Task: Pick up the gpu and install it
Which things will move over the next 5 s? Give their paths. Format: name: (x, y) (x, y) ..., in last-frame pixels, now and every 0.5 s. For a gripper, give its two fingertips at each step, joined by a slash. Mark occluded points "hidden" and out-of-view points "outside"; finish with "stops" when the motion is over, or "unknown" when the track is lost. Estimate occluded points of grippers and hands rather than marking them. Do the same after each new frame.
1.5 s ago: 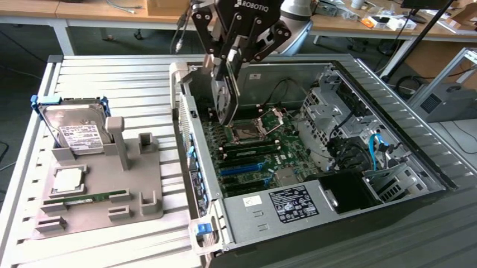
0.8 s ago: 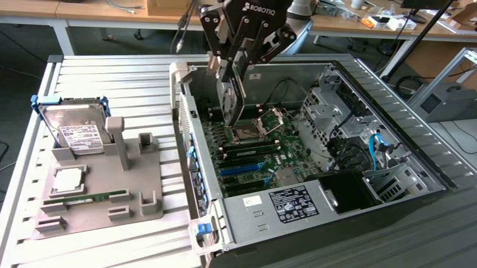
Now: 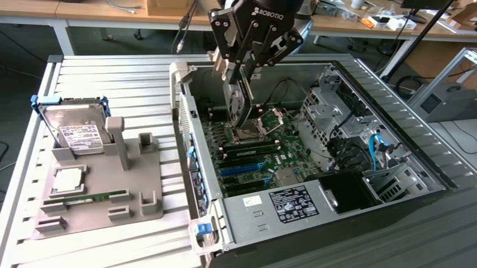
graphics card: (236, 92) (240, 93) (244, 94) (247, 94) (249, 94) (252, 95) (255, 95) (260, 96) (264, 97) stops
robot gripper: (233, 82)/(243, 83) (236, 83)/(247, 84) (240, 85)/(250, 86) (243, 86)/(253, 86) (245, 87)/(256, 87) (248, 87)/(259, 88) (251, 88)/(261, 89) (255, 89)/(265, 90) (259, 90)/(269, 91) stops

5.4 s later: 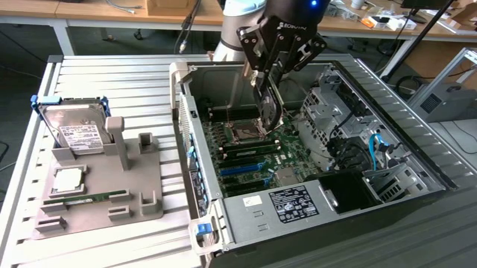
graphics card: (267, 98) (270, 98) (274, 98) (277, 98) (280, 98) (283, 98) (286, 99) (288, 100) (288, 101) stops
robot gripper: (262, 91)/(272, 92) (265, 91)/(275, 92) (269, 92)/(279, 92) (272, 92)/(282, 93) (276, 93)/(286, 93) (279, 93)/(288, 94) (282, 94)/(291, 95) (284, 96)/(293, 97) (285, 98)/(294, 98) stops

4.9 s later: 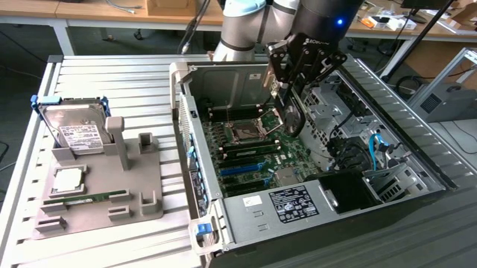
graphics card: (288, 104) (288, 106) (288, 108) (288, 109) (288, 111) (288, 112) (288, 113) (288, 114) stops
robot gripper: (284, 100)/(294, 101) (284, 103)/(294, 104) (284, 105)/(293, 106) (283, 106)/(293, 107) (283, 108)/(293, 108) (284, 109)/(293, 110) (284, 110)/(293, 111) (284, 111)/(293, 111) (284, 112)/(293, 112) stops

